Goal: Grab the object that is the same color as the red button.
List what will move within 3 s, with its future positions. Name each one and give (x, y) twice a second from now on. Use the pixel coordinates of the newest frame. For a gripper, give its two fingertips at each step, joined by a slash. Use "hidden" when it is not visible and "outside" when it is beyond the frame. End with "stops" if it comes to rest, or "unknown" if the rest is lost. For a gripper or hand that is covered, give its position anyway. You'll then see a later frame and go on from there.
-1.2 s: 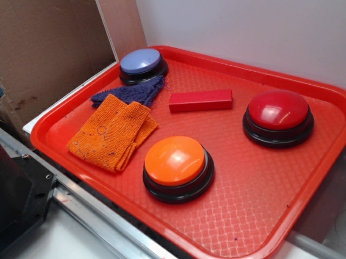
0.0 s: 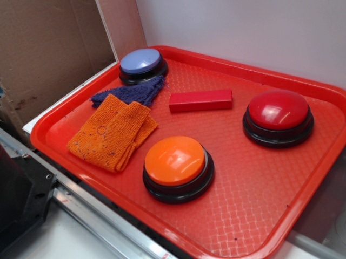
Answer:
robot's right gripper: outside (159, 26)/(164, 46) (168, 74)/(175, 93) (176, 100)/(187, 122) (195, 98)/(203, 115) (167, 93)/(177, 110) (62, 22)/(84, 26)

